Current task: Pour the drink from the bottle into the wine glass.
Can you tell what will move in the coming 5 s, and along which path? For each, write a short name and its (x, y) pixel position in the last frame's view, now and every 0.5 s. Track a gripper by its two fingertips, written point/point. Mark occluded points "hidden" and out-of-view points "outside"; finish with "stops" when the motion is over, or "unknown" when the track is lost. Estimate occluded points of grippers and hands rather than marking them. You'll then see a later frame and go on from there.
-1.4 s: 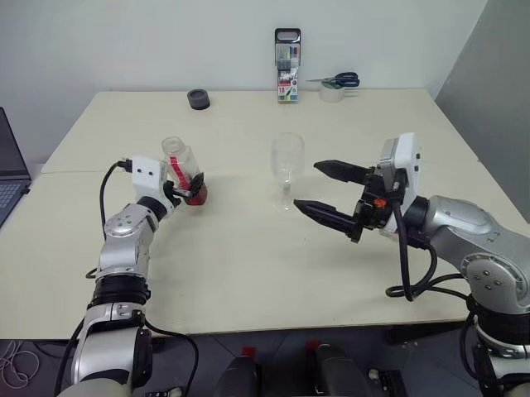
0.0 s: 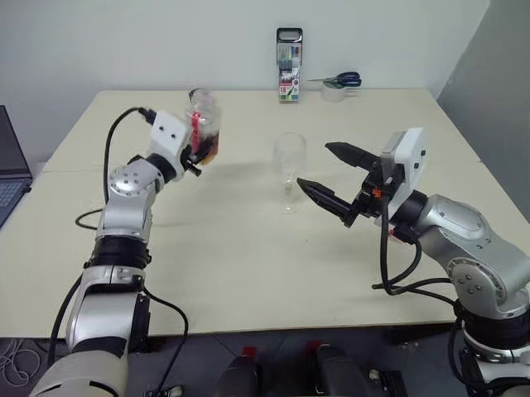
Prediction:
clear plastic bottle with red label: (202, 127) (235, 117) (242, 117) (247, 112) (247, 109) (248, 107) (249, 105) (252, 99) (252, 97) (252, 95) (238, 93)
left gripper: (213, 138)/(185, 127) (243, 127)/(224, 108) (244, 129)/(237, 105) (243, 127)/(248, 98) (240, 123)/(248, 94) (238, 121)/(248, 91) (238, 118)/(248, 88) (240, 112)/(250, 83) (240, 111)/(251, 81) (241, 109)/(251, 79) (232, 106)/(234, 81)
right gripper: (296, 179)/(325, 145) (309, 177)/(341, 146) (310, 171)/(344, 141) (309, 166)/(344, 136) (308, 168)/(343, 137) (307, 170)/(342, 137) (308, 170)/(343, 139) (310, 170)/(345, 141) (310, 169)/(345, 140) (310, 169)/(345, 139) (308, 173)/(342, 142)

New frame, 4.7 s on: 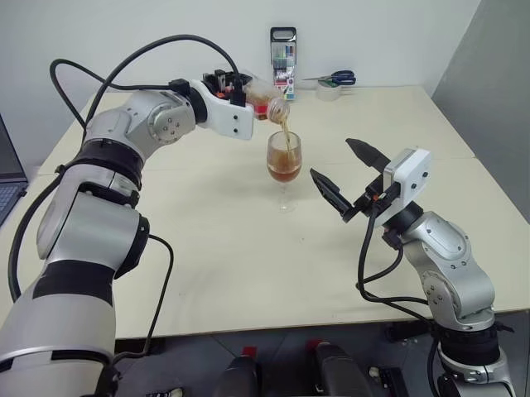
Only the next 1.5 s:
clear plastic bottle with red label: (253, 94) (224, 97) (189, 108) (165, 158)
left gripper: (241, 108)/(252, 78) (223, 110)/(217, 91) (200, 119)/(174, 114) (178, 162)/(150, 161)
right gripper: (310, 169)/(345, 139) (306, 178)/(338, 145) (301, 189)/(329, 152) (296, 220)/(317, 181)

